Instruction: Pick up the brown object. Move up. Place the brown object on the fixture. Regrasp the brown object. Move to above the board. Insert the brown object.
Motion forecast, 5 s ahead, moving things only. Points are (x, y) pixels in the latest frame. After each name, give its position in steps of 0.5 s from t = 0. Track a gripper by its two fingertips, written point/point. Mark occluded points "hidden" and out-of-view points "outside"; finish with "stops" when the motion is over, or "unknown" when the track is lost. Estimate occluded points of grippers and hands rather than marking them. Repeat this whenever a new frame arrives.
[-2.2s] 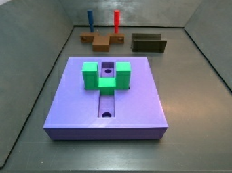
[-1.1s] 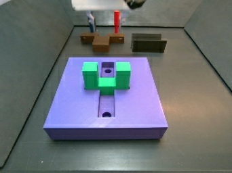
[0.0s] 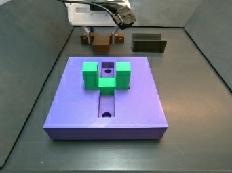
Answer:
brown T-shaped block: (102, 41) (102, 41) (101, 41) (101, 41) (100, 41) (100, 41) (101, 38) (103, 26) (118, 18) (129, 20) (138, 23)
gripper: (112, 43)/(91, 42) (111, 45)/(90, 44) (110, 47)/(89, 46) (104, 49)/(95, 48) (104, 48)/(95, 48) (105, 49)/(95, 49) (106, 46)/(97, 46) (108, 34)/(98, 34) (123, 21)/(112, 21) (135, 22)/(124, 23) (145, 23)/(134, 23)

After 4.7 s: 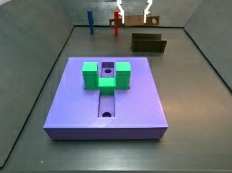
brown T-shaped block: (134, 21) (141, 24) (148, 28) (151, 32) (149, 35) stops
gripper: (139, 23)/(128, 23) (149, 24)/(137, 25) (158, 25)/(146, 26) (160, 30)/(149, 31) (157, 34)/(146, 35) (156, 36)/(145, 36) (162, 34)/(138, 34) (167, 21)/(142, 22) (169, 21)/(143, 23) (172, 18)/(145, 19) (176, 16)/(149, 17)

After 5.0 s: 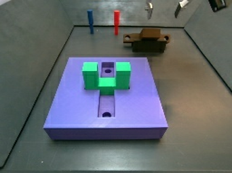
gripper: (176, 16)/(149, 17) (177, 13)/(151, 15) (174, 16)/(149, 17) (172, 20)/(147, 19) (170, 23)/(146, 24) (167, 27)/(144, 28) (165, 29)/(142, 30) (162, 33)/(140, 33) (160, 37)/(138, 37) stops

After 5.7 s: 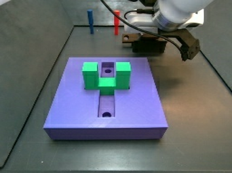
brown T-shaped block: (147, 36) (146, 36) (146, 36) hidden hidden hidden hidden hidden hidden hidden (116, 14)
gripper: (153, 37)/(143, 37) (153, 37)/(143, 37) (153, 37)/(143, 37) (156, 22)/(146, 22) outside outside outside outside outside outside outside

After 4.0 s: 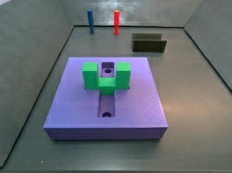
brown T-shaped block: hidden hidden (116, 14) (115, 23) (114, 37) (112, 52) (107, 53) (106, 58) (104, 65) (104, 71) (104, 77)
gripper: outside outside outside (114, 3)/outside (108, 25)/(99, 18) (106, 33)/(103, 25) (103, 34)/(105, 26) (102, 39)/(103, 30) (100, 51)/(102, 41) (101, 53)/(102, 44) (101, 60)/(101, 51)

